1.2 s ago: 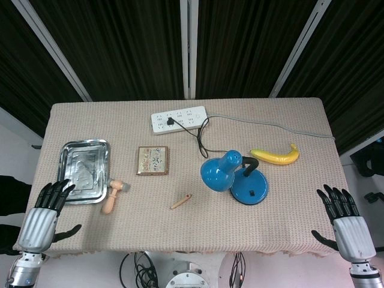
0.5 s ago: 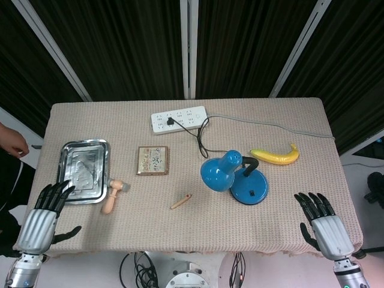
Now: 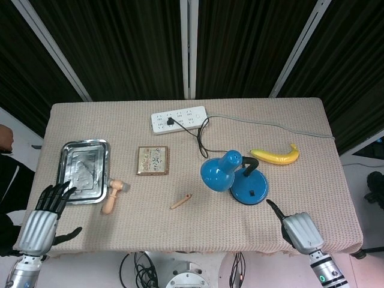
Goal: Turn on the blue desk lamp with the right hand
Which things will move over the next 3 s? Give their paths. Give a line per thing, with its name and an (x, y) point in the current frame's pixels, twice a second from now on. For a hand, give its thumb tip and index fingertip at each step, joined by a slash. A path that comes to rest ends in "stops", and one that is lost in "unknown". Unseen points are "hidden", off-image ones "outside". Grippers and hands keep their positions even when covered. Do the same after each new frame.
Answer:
right robot hand: (283, 226)/(267, 200) (277, 219)/(262, 196) (269, 212)/(255, 191) (268, 214)/(251, 192) (268, 217)/(251, 194) (269, 219)/(252, 195) (281, 215)/(268, 190)

